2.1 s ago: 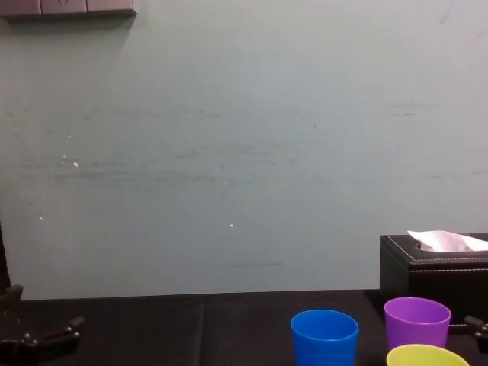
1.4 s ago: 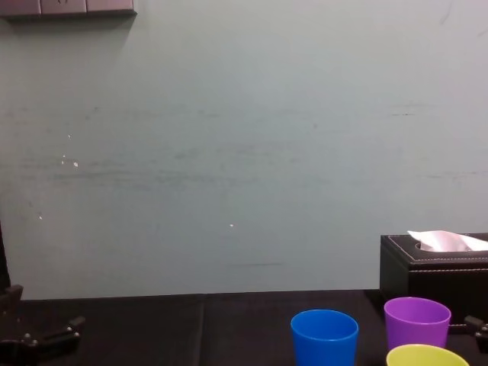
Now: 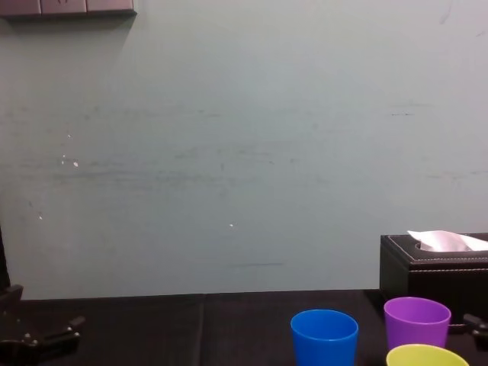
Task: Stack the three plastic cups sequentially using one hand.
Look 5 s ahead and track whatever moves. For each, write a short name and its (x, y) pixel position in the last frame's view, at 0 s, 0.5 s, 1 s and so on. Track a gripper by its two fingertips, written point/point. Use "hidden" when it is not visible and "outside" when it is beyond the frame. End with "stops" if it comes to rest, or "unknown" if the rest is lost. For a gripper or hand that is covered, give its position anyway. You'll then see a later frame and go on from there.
yellow plastic cup: (426, 360) (426, 360) (426, 360) (426, 360) (426, 360) (426, 360) (426, 359) (422, 349) (395, 300) (352, 238) (334, 254)
right gripper: (466, 320)/(486, 305) (467, 319)/(486, 307) outside outside outside (403, 364)/(461, 364) (396, 364)/(451, 364) (387, 357)/(441, 347) (359, 302)/(413, 279) (317, 229)/(370, 211) (302, 246)/(351, 227)

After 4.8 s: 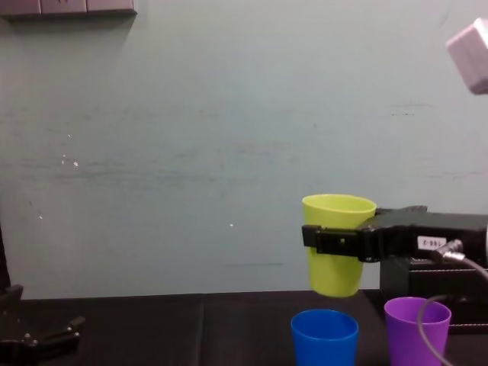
yellow plastic cup: (338, 244) (329, 269) (327, 292) (327, 299) (324, 341) stops
right gripper: (305, 236)/(355, 218) (297, 262)/(345, 241) (295, 285)/(343, 263) (294, 293)/(343, 269) (291, 294)/(342, 269) (296, 284)/(347, 260) (388, 323)/(435, 304) (449, 352)/(486, 333) (438, 362)/(485, 342) (412, 363)/(466, 341) (391, 350)/(445, 328)

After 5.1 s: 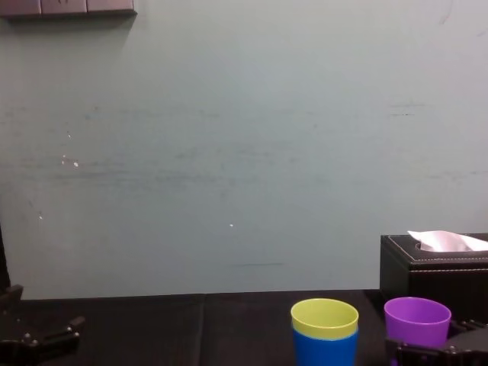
purple plastic cup: (416, 337) (416, 337) (416, 337) (413, 316) (401, 250) (364, 232) (337, 247) (330, 258) (329, 264) (328, 270) (326, 283)
right gripper: (387, 348)/(441, 326) (384, 345)/(437, 324) (390, 343)/(432, 325) (387, 317)/(429, 300) (377, 247)/(419, 233) (340, 227)/(383, 213) (314, 244)/(356, 228) (305, 255)/(347, 238) (304, 262)/(346, 243) (304, 267)/(345, 248) (302, 281)/(342, 262)

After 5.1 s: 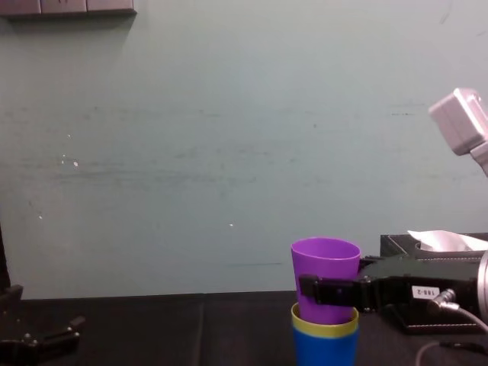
purple plastic cup: (326, 287) (324, 296) (323, 299) (322, 304) (322, 309) (324, 331) stops
right gripper: (301, 284)/(342, 265) (300, 296)/(340, 275) (298, 299)/(339, 278) (297, 305)/(338, 283) (295, 306)/(337, 284) (292, 309)/(339, 283) (325, 292)/(376, 271) (358, 275)/(414, 260) (404, 315)/(464, 303) (406, 329)/(467, 316) (406, 326)/(466, 314)

